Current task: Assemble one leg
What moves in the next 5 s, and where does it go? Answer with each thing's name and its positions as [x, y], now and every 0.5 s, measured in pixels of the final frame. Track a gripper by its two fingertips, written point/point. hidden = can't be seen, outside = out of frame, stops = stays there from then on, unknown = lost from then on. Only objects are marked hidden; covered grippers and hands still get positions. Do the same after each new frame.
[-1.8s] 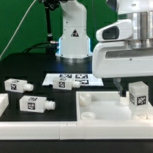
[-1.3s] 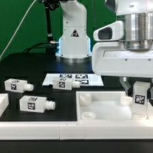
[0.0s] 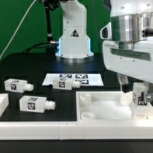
white table leg with marker tags: [141, 100] [140, 100] [140, 100] [140, 100] [140, 101] [140, 101] [140, 101] [138, 101] [137, 101] [140, 101] [141, 102]
gripper: [128, 92]/[145, 99] [124, 93]/[151, 98] [130, 94]/[151, 95] [133, 94]/[144, 97] [136, 94]/[139, 98] [134, 92]/[145, 100] [130, 92]/outside [125, 100]/[152, 103] [132, 100]/[145, 103] [138, 100]/[148, 104] [143, 101]/[146, 107]

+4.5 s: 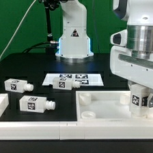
gripper: [138, 100]/[148, 104] [143, 101]/[146, 107] [138, 92]/outside [132, 91]/outside [128, 95]/outside [135, 95]/[148, 97] [137, 93]/[142, 97] [136, 92]/[148, 99] [130, 91]/outside [126, 95]/outside [134, 95]/[147, 97]

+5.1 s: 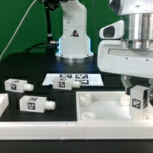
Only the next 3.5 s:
gripper: [133, 95]/[146, 97] [136, 93]/[139, 98] [136, 93]/[141, 99] [130, 94]/outside [130, 94]/outside [136, 95]/[149, 97] [139, 93]/[146, 98] [142, 93]/[142, 99]

